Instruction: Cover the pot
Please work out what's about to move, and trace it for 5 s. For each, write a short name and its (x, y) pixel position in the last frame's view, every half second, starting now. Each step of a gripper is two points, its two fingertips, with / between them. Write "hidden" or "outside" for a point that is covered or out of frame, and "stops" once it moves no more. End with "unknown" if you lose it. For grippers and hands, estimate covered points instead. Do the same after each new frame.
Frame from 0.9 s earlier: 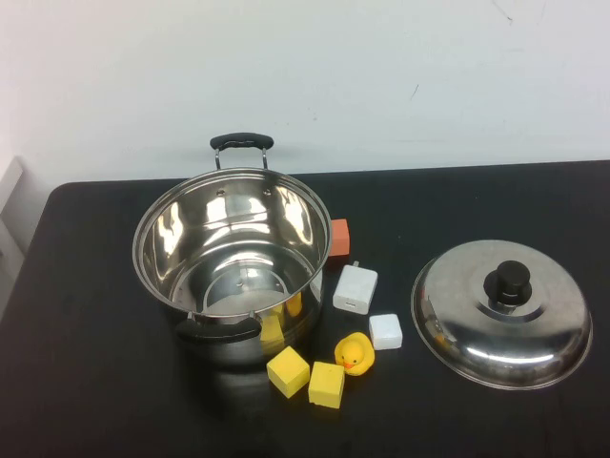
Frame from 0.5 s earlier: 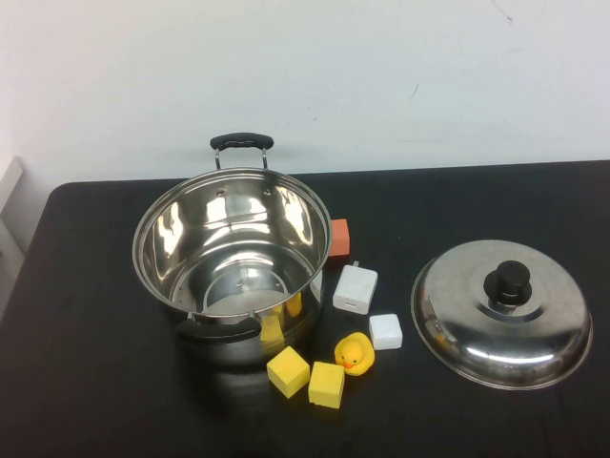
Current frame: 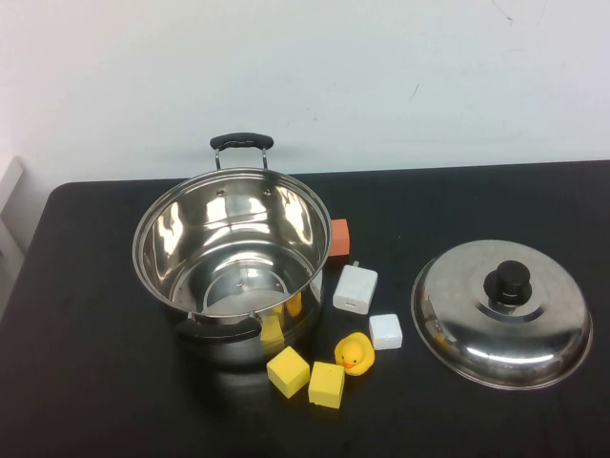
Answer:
steel pot lid with black knob: (501, 315) (501, 315) (501, 315) (501, 315) (501, 315) (501, 315) (500, 312) (488, 281) (462, 215) (335, 191) (241, 211)
robot's right gripper: outside outside outside outside outside (547, 223)/(602, 207) (497, 289)/(536, 276) (492, 281)/(519, 273) (513, 185)/(546, 174) (289, 142)/(316, 122) (206, 178)/(231, 158)

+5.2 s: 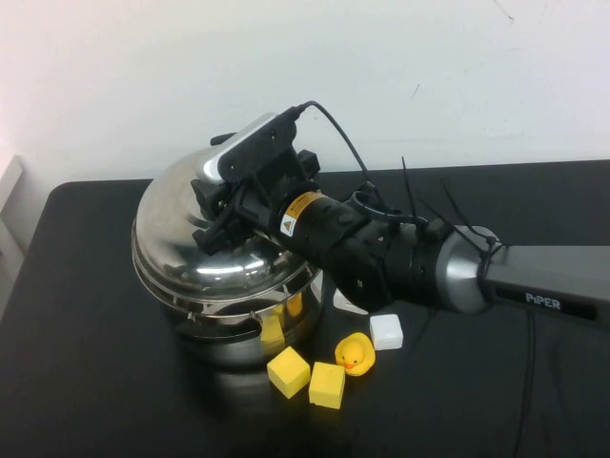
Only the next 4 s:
steel pot lid with black knob: (230, 223) (232, 235) (234, 239) stops
robot's right gripper: (205, 188)/(231, 170) (209, 199)/(234, 181) (211, 205)/(236, 187) (213, 209)/(238, 192) (200, 184)/(243, 154) (349, 116)/(351, 114) (549, 258)/(549, 258) outside outside

